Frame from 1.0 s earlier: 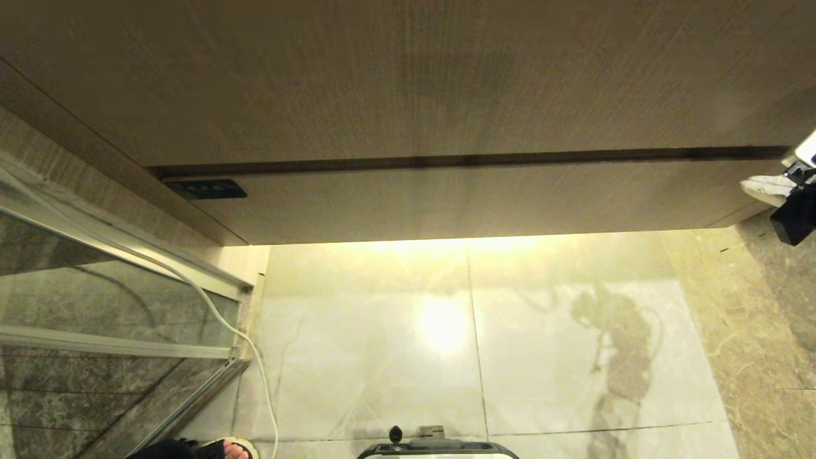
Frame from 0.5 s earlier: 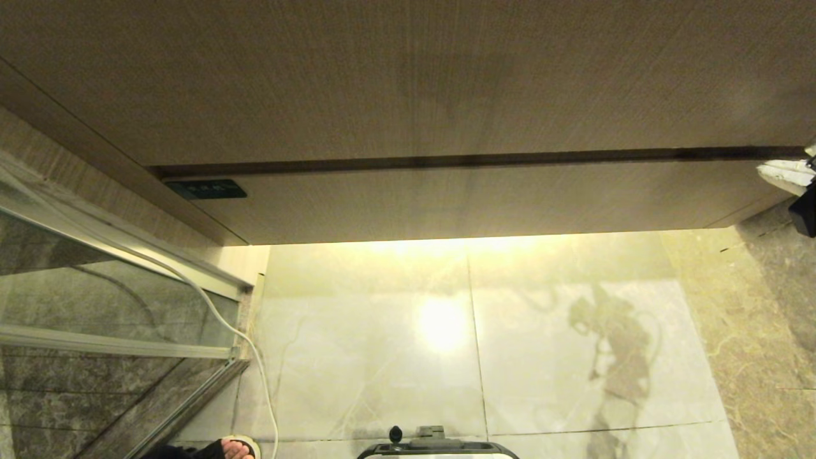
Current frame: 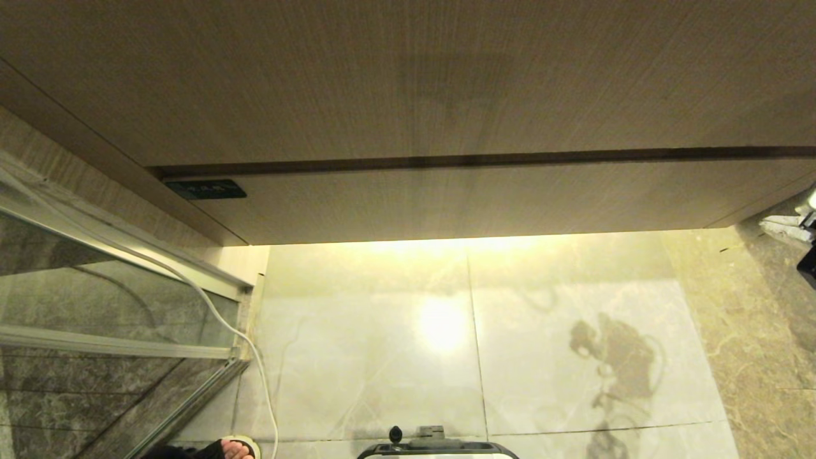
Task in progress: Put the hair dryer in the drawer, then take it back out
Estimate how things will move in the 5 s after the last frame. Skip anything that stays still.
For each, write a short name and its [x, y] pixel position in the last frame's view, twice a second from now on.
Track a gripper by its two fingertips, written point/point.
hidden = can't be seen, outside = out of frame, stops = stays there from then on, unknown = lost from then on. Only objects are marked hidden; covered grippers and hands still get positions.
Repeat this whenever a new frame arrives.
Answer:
robot's right gripper: [758, 232]/[759, 230] [743, 255]/[744, 253] [722, 233]/[723, 232] [721, 217]/[722, 216] [720, 208]/[721, 207] [717, 205]/[719, 203] [716, 201]/[717, 200] [714, 198]/[715, 197] [718, 244]/[719, 243] [748, 277]/[749, 276] [788, 328]/[790, 327]

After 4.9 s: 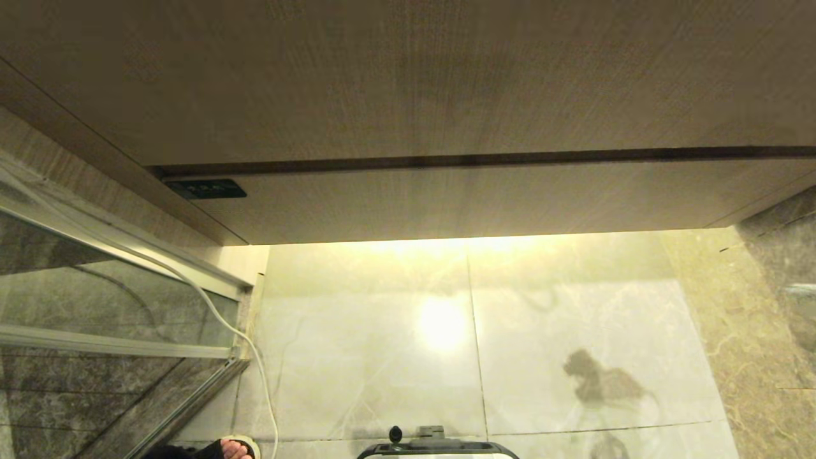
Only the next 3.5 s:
robot's right gripper: [780, 301]/[782, 300] [807, 441]/[809, 440] outside outside outside outside stops

